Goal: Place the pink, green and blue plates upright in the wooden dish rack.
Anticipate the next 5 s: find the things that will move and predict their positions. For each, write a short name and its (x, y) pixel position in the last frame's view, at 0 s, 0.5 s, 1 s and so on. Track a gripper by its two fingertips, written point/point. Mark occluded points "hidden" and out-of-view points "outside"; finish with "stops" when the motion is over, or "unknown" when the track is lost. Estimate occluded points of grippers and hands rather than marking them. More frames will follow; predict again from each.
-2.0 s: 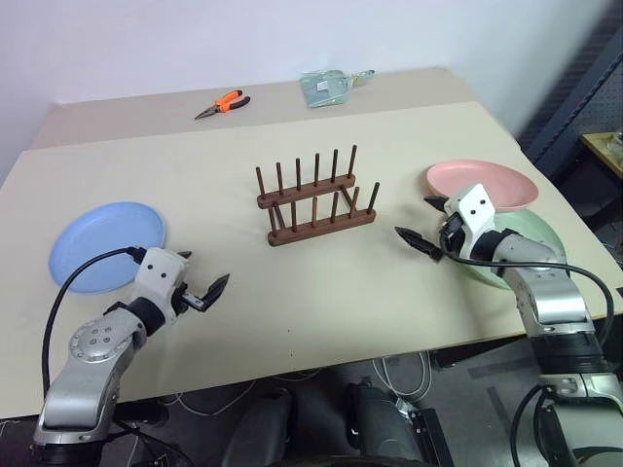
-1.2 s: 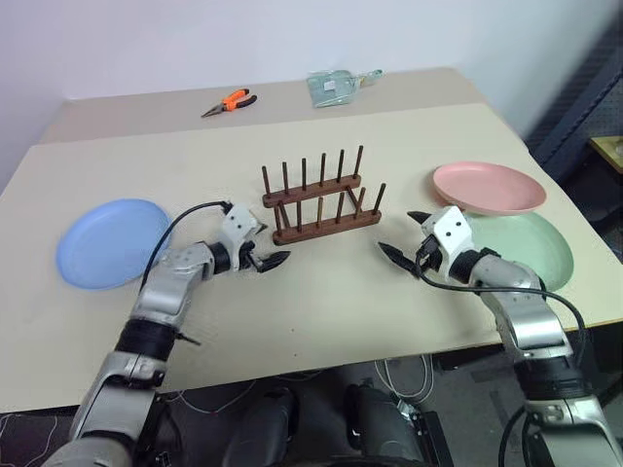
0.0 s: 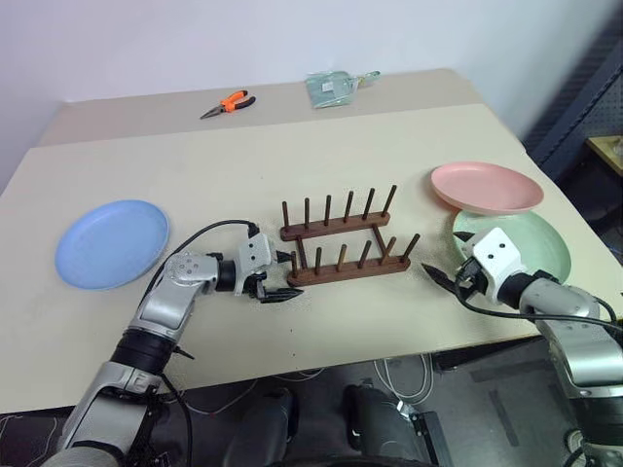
wooden dish rack: (348, 243) (350, 243) (339, 209) stops
pink plate: (489, 189) (489, 189) (485, 190) (485, 190) (484, 184) (435, 112) (387, 118) (390, 150) (392, 173) stops
green plate: (514, 251) (514, 251) (508, 250) (508, 250) (508, 250) (512, 251) (511, 251) (511, 251) (511, 248) (513, 239) (505, 191)
left gripper: (294, 257)/(304, 291) (301, 305)/(304, 312) (303, 247)/(307, 251) (296, 258)/(301, 263) (312, 265)/(316, 270) (303, 265)/(307, 270) (300, 261)/(305, 266) (300, 266)/(304, 270) (304, 265)/(308, 269) (308, 264)/(311, 269) (302, 260)/(306, 264)
right gripper: (422, 264)/(453, 233) (398, 290)/(401, 286) (386, 240)/(390, 236) (426, 227)/(447, 199) (488, 207)/(490, 203) (427, 161)/(440, 154) (382, 165)/(404, 157) (383, 181)/(407, 165) (406, 216)/(437, 190) (451, 250)/(474, 231) (470, 190)/(483, 185)

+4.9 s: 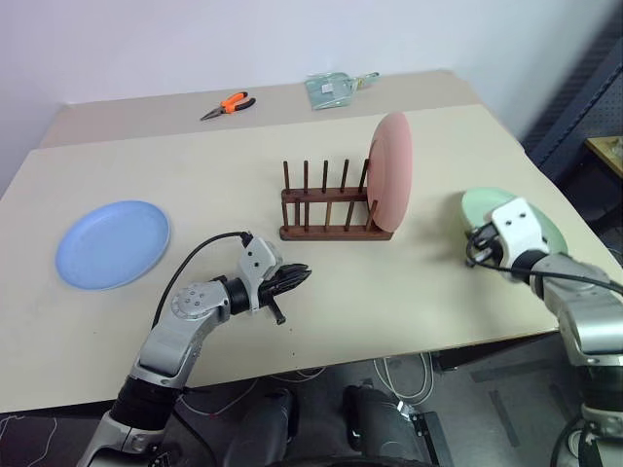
wooden dish rack: (337, 207) (337, 207) (337, 207) (329, 207) (329, 207) (329, 207) (334, 207) (336, 207) (332, 207) (328, 207) (324, 207)
pink plate: (392, 173) (392, 173) (392, 173) (383, 171) (383, 171) (383, 171) (390, 172) (392, 172) (388, 172) (384, 171) (378, 170)
green plate: (514, 230) (467, 34) (348, 104) (338, 130) (335, 171) (332, 172) (341, 172) (343, 173) (341, 172) (345, 171) (333, 171)
blue plate: (114, 244) (114, 244) (114, 244) (104, 249) (104, 249) (104, 249) (110, 245) (124, 238) (192, 103) (257, 101) (257, 92)
left gripper: (308, 266)/(311, 270) (278, 235)/(283, 240) (274, 234)/(279, 238) (277, 239)/(282, 244) (277, 243)/(283, 247) (216, 215)/(243, 224) (94, 244)/(109, 254) (82, 263)/(89, 268) (129, 113)/(135, 118) (192, 104)/(199, 104) (76, 73)/(112, 48)
right gripper: (472, 233)/(481, 228) (462, 15)/(492, 15) (349, 68)/(364, 70) (339, 92)/(350, 93) (322, 120)/(333, 120) (301, 144)/(330, 95) (271, 205)/(286, 140) (272, 224)/(283, 161) (259, 206)/(264, 140) (264, 177)/(261, 158) (254, 168)/(249, 158)

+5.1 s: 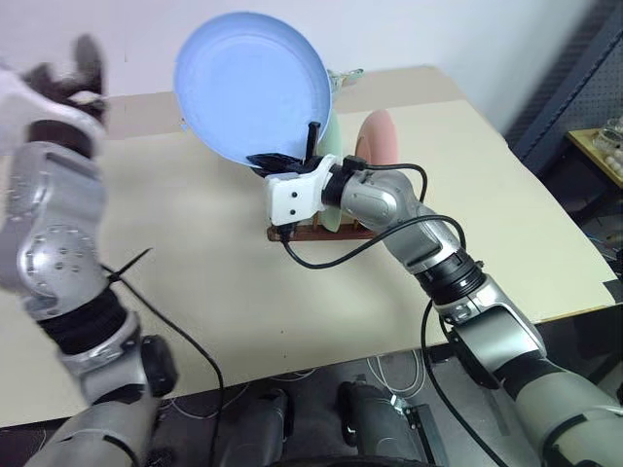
wooden dish rack: (323, 207) (327, 207) (327, 207) (327, 206) (329, 202) (332, 202) (334, 201) stops
pink plate: (377, 170) (383, 171) (383, 171) (383, 169) (384, 161) (386, 161) (389, 162) stops
green plate: (330, 171) (334, 172) (334, 172) (334, 171) (338, 166) (342, 166) (345, 166) (347, 166) (351, 166) (360, 166) (365, 166)
blue plate: (253, 90) (232, 51) (272, 128) (284, 152) (293, 170) (306, 169) (314, 170) (319, 170) (322, 172) stops
left gripper: (44, 65)/(87, 35) (176, 227)/(214, 234) (216, 242)/(249, 256) (221, 244)/(253, 259) (224, 244)/(257, 260) (227, 243)/(260, 258) (228, 243)/(260, 258) (231, 241)/(263, 257) (237, 243)/(268, 260) (243, 246)/(273, 264) (246, 248)/(275, 267)
right gripper: (251, 167)/(246, 157) (217, 78)/(245, 72) (260, 116)/(278, 117) (268, 126)/(284, 128) (264, 119)/(287, 121) (283, 108)/(311, 94) (321, 122)/(344, 103) (327, 194)/(334, 185) (330, 221)/(331, 216) (335, 220)/(337, 216) (340, 221)/(342, 217)

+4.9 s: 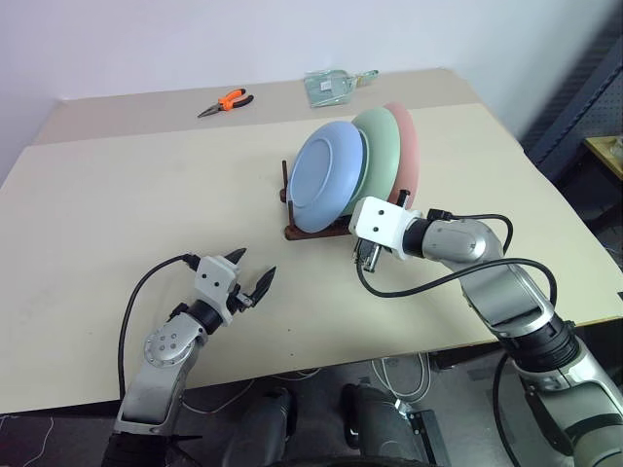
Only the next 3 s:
green plate: (365, 166) (365, 166) (365, 166) (366, 166) (367, 166) (348, 166) (348, 166)
blue plate: (325, 177) (314, 174) (302, 171) stops
right gripper: (338, 220)/(340, 216) (348, 224)/(351, 219) (359, 228)/(362, 222) (380, 217)/(382, 212) (382, 208)/(385, 203) (366, 202)/(368, 197) (399, 217)/(401, 212)

